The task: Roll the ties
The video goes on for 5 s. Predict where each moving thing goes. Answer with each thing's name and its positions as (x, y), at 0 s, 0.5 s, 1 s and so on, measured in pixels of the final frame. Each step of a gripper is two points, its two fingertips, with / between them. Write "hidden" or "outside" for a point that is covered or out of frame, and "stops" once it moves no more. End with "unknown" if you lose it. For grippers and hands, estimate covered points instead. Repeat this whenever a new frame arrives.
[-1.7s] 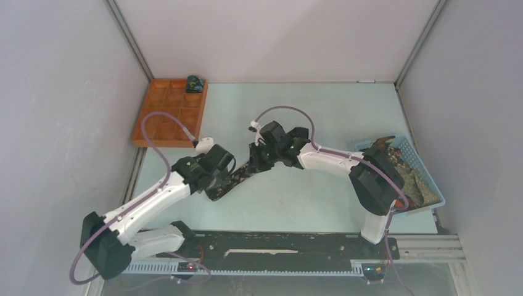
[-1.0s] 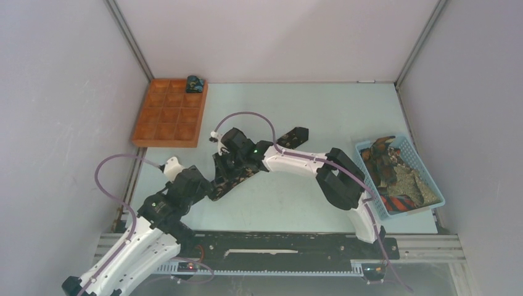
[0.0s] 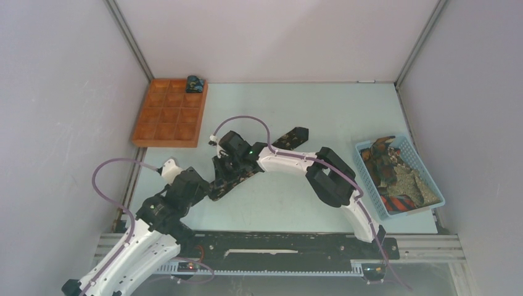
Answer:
dark floral patterned tie: (256, 165) (257, 164) (257, 164) (257, 164) (257, 164) (257, 165) (254, 166) (250, 167) (247, 168) stops
robot's left gripper: (195, 192)/(207, 183) (199, 196)/(211, 188) (206, 199)/(217, 189) (210, 200)/(219, 191) (213, 196)/(221, 189) (217, 192)/(219, 189) (211, 193)/(213, 190) (205, 192)/(208, 190) (204, 189)/(208, 187) (200, 185)/(204, 184) (199, 186)/(202, 186)
robot's right gripper: (216, 187)/(216, 186) (223, 187)/(223, 187) (223, 186)/(224, 186) (224, 186)/(225, 186) (225, 184)/(225, 184) (226, 184)/(226, 184) (228, 184)/(228, 184) (218, 189)/(218, 189) (218, 189)/(218, 189) (238, 180)/(238, 180) (253, 172)/(253, 172)

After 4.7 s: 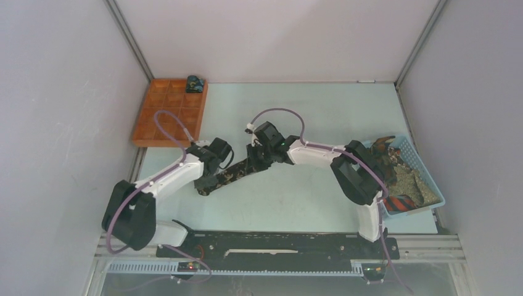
robot's left gripper: (199, 186)/(203, 185) (201, 185)/(204, 185) (207, 182)/(211, 182) (215, 182)/(218, 182) (217, 178)/(229, 178) (208, 175)/(225, 171) (197, 190)/(211, 182) (194, 194)/(204, 183) (196, 193)/(205, 182) (200, 191)/(209, 181) (204, 190)/(213, 181)
robot's right gripper: (246, 174)/(246, 174) (254, 172)/(254, 172) (260, 165)/(260, 165) (265, 164)/(265, 164) (264, 163)/(264, 163) (256, 165)/(256, 165) (230, 170)/(230, 170) (217, 174)/(217, 174) (218, 179)/(218, 179) stops

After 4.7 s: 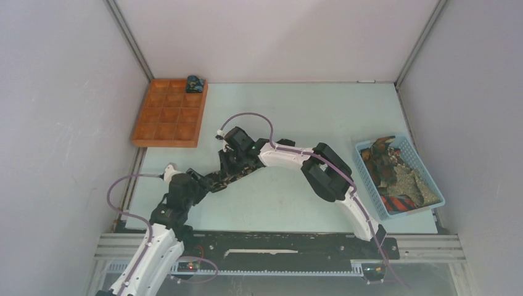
robot's left gripper: (201, 190)/(211, 180) (205, 191)/(214, 182) (192, 176)/(203, 166) (197, 167)/(205, 161) (204, 173)/(211, 169) (209, 173)/(215, 170) (212, 173)/(218, 171) (201, 170)/(216, 163) (184, 176)/(201, 164) (190, 190)/(204, 176) (196, 190)/(209, 178)
robot's right gripper: (221, 180)/(221, 180) (221, 180)/(221, 180) (224, 175)/(225, 175) (226, 207)/(227, 207) (220, 195)/(220, 195) (217, 188)/(217, 188) (216, 187)/(217, 187) (223, 191)/(223, 191) (221, 170)/(222, 170) (216, 176)/(216, 176) (220, 177)/(220, 177)

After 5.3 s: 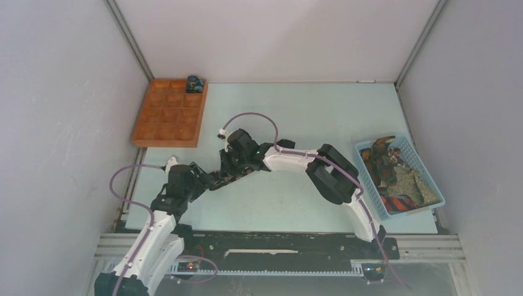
robot's left gripper: (200, 188)/(212, 177) (205, 188)/(216, 178) (210, 186)/(219, 177) (215, 182)/(220, 178) (214, 183)/(219, 180) (212, 183)/(218, 181) (207, 182)/(213, 181) (205, 181)/(210, 181) (211, 179)/(217, 179) (213, 177)/(229, 179) (199, 173)/(219, 169)
robot's right gripper: (221, 176)/(221, 176) (223, 176)/(223, 176) (225, 175)/(225, 175) (226, 175)/(226, 175) (227, 174)/(227, 174) (224, 182)/(224, 182) (240, 171)/(240, 171) (263, 158)/(263, 158) (269, 154)/(269, 154) (271, 153)/(271, 153) (259, 156)/(259, 156)

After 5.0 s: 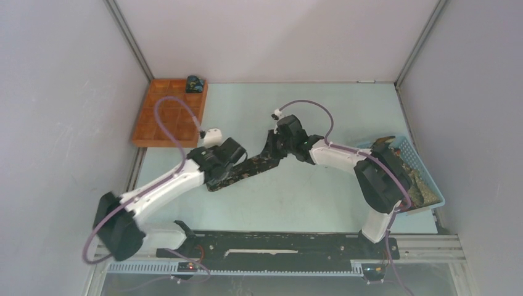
robot's left gripper: (200, 172)/(221, 168) (189, 186)/(207, 176) (189, 187)/(205, 177) (189, 188)/(205, 177) (192, 186)/(210, 175) (201, 188)/(217, 178) (208, 189)/(222, 178) (212, 188)/(221, 174) (214, 186)/(221, 174) (217, 180)/(221, 175) (215, 181)/(219, 177)
robot's right gripper: (260, 156)/(261, 156) (219, 161)/(219, 161) (214, 173)/(214, 173) (217, 176)/(217, 176) (224, 176)/(224, 176) (225, 175)/(225, 175) (225, 175)/(225, 175) (226, 175)/(226, 175) (225, 175)/(225, 175) (226, 175)/(226, 175) (232, 169)/(232, 169)

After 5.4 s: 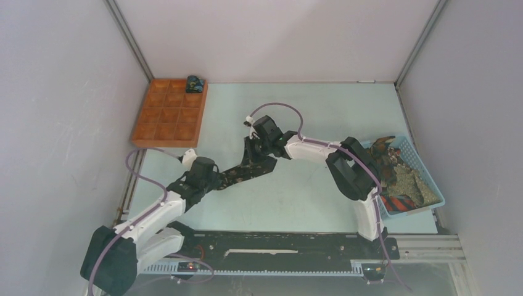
robot's left gripper: (212, 181)/(217, 177) (211, 179)/(217, 177) (216, 176)/(222, 176) (224, 175)/(230, 176) (228, 173)/(242, 175) (227, 168)/(249, 167) (204, 181)/(225, 175) (206, 188)/(224, 178) (215, 186)/(231, 177) (223, 184)/(238, 176) (230, 183)/(241, 177)
robot's right gripper: (242, 166)/(242, 166) (249, 160)/(249, 160) (267, 153)/(267, 153) (271, 153)/(271, 153) (273, 153)/(273, 153) (270, 152)/(270, 152) (243, 161)/(243, 161) (228, 173)/(228, 173) (237, 175)/(237, 175) (241, 175)/(241, 175) (243, 173)/(243, 173)

